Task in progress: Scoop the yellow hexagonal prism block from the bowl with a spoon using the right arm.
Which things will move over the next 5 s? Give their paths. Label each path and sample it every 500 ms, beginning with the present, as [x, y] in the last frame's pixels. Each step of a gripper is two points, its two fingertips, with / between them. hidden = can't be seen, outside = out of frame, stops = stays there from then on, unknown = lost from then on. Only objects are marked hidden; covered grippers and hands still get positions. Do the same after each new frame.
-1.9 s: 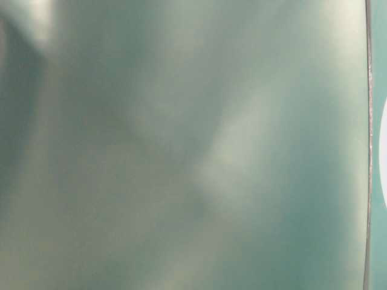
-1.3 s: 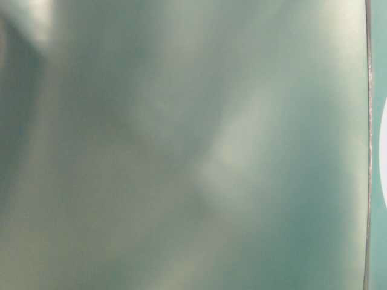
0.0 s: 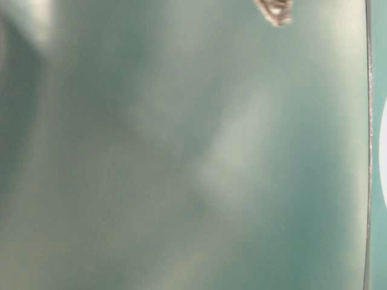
red plastic spoon: hidden hidden hidden hidden hidden hidden hidden hidden hidden [322, 60] [337, 76]
robot's right gripper: outside/[271, 20] outside outside outside outside outside outside outside outside [283, 26]/[291, 36] [303, 69]/[311, 71]

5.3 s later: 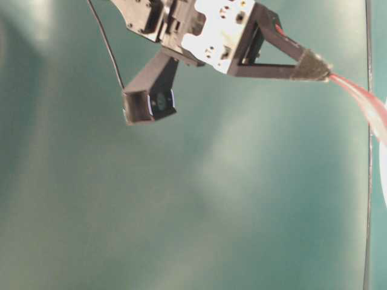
red plastic spoon: [348, 86] [355, 82] [362, 77] [369, 72] [366, 105] [369, 139] [331, 163] [294, 152] [259, 133] [225, 115] [210, 113]
yellow hexagonal prism block: hidden hidden hidden hidden hidden hidden [339, 223] [306, 203] [266, 179] [225, 155] [209, 153]
robot's right gripper: [316, 79]/[321, 76] [354, 67]/[353, 67] outside/[382, 70] outside [383, 139]/[377, 130] [363, 160]/[360, 149] [316, 163]/[318, 152] [233, 127]/[244, 123] [241, 110]/[253, 107] [194, 86]/[211, 87] [183, 84]/[200, 86]

